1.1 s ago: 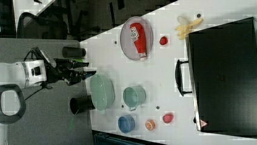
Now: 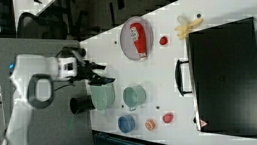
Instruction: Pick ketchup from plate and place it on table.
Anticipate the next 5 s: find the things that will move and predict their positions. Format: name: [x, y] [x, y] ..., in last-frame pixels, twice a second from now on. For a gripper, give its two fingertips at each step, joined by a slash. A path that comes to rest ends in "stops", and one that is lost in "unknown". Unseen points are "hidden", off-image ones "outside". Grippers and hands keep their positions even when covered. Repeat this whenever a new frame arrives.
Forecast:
red ketchup bottle: [139, 40] [139, 40] [139, 40] [139, 40] [138, 39] [138, 38] [137, 37] [119, 43] [113, 52] [133, 67] [153, 82]
black robot gripper: [106, 67]/[115, 79] [117, 62]/[124, 68] [126, 56]/[133, 58] [133, 50]/[140, 50] [137, 44]/[145, 45] [138, 41]/[145, 41] [138, 39]/[144, 39] [121, 46]/[126, 46] [115, 56]/[121, 56] [134, 70]/[140, 72] [152, 85]/[159, 87]

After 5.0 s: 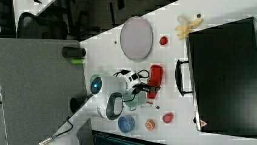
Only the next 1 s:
black robot gripper: [154, 87]/[160, 88] [141, 80]/[151, 84] [129, 73]/[141, 79]

